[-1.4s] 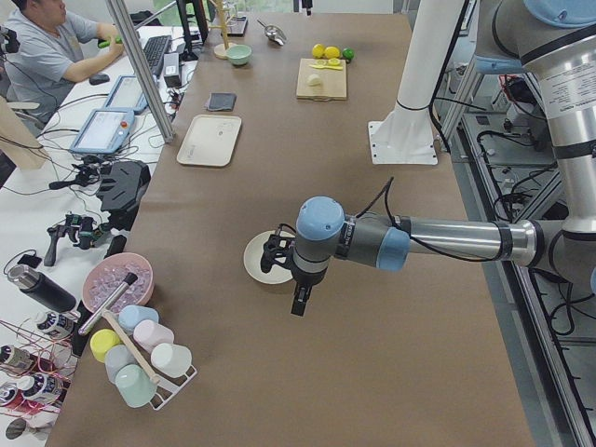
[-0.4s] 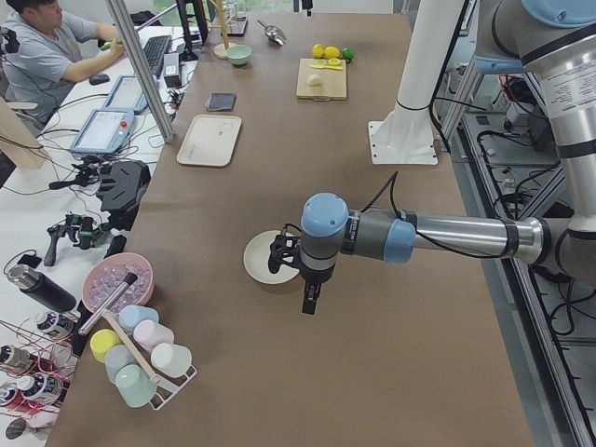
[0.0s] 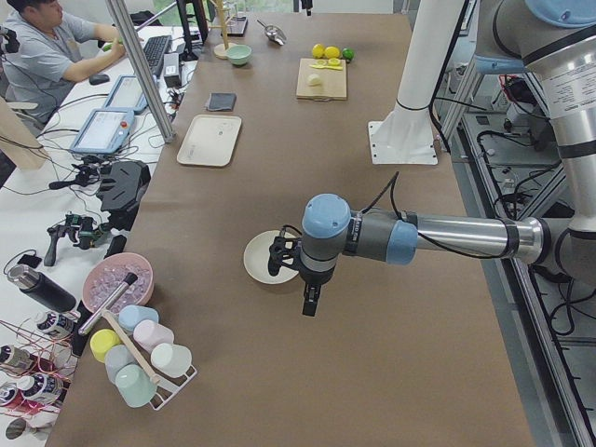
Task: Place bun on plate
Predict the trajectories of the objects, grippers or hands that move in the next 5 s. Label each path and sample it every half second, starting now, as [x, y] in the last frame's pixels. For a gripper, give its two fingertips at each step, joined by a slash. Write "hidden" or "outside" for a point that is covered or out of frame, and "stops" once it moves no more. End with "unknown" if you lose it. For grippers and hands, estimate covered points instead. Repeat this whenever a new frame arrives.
round cream plate: [272, 257] [272, 257] [272, 257] [272, 257] [272, 257] [272, 257] [272, 249] [271, 242] [271, 234] [278, 195] [286, 157]
robot's left gripper: [308, 311]/[314, 279] [303, 313]/[309, 282] [299, 320]/[305, 288] [289, 301]/[294, 272] [280, 291]/[283, 264] [273, 292]/[276, 269] [269, 289]/[271, 270] [269, 284]/[270, 274] [269, 260]/[269, 259] [274, 199]/[274, 198] [291, 158]/[290, 157]
robot's right gripper: [310, 14]/[305, 7] [309, 13]/[305, 7] [309, 13]/[304, 7] [309, 13]/[305, 7] [310, 13]/[305, 7] [310, 13]/[305, 7] [309, 13]/[305, 7] [309, 14]/[304, 7] [308, 14]/[303, 7] [303, 25]/[298, 19] [301, 43]/[296, 38]

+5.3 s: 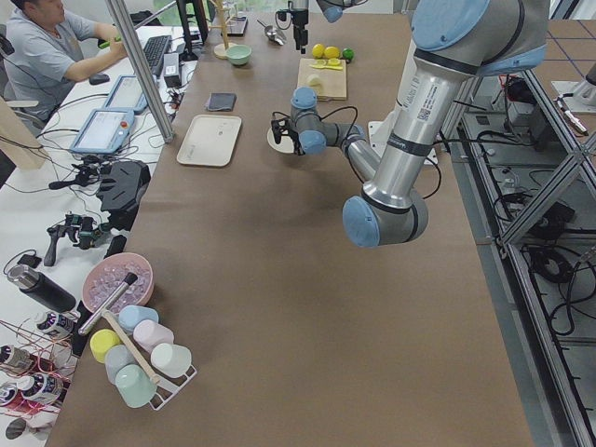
robot's left gripper: [297, 154]/[297, 153] [299, 152]/[299, 152] [300, 154]/[298, 147] [301, 156]/[297, 142] [300, 156]/[297, 142] [300, 156]/[297, 142] [298, 162]/[296, 147] [302, 184]/[303, 167] [302, 186]/[304, 168] [302, 187]/[303, 169] [299, 190]/[300, 171]
robot's right gripper: [303, 54]/[298, 50] [310, 71]/[304, 66] [314, 78]/[308, 71] [316, 81]/[310, 75] [311, 79]/[310, 77] [306, 79]/[305, 78] [301, 98]/[300, 97] [295, 124]/[294, 123] [296, 134]/[295, 132] [295, 136]/[295, 130] [294, 135]/[293, 123]

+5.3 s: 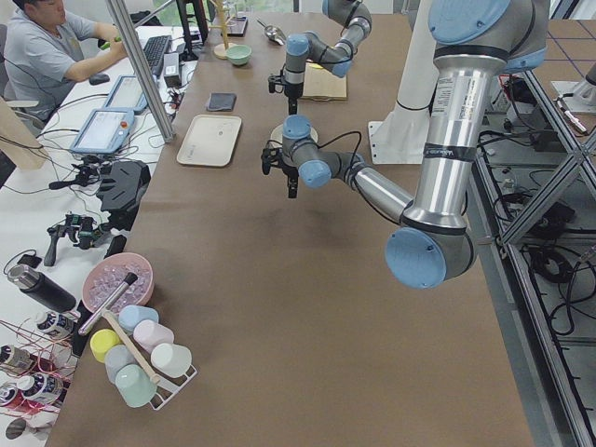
robot's left gripper: [292, 198]/[292, 179] [275, 238]/[281, 215] [275, 291]/[285, 262] [286, 325]/[294, 293] [288, 324]/[296, 292] [289, 323]/[297, 291] [287, 321]/[296, 289] stops
robot's right gripper: [290, 124]/[289, 113] [285, 79]/[282, 70] [291, 35]/[284, 27] [298, 15]/[293, 8] [300, 9]/[295, 2] stops

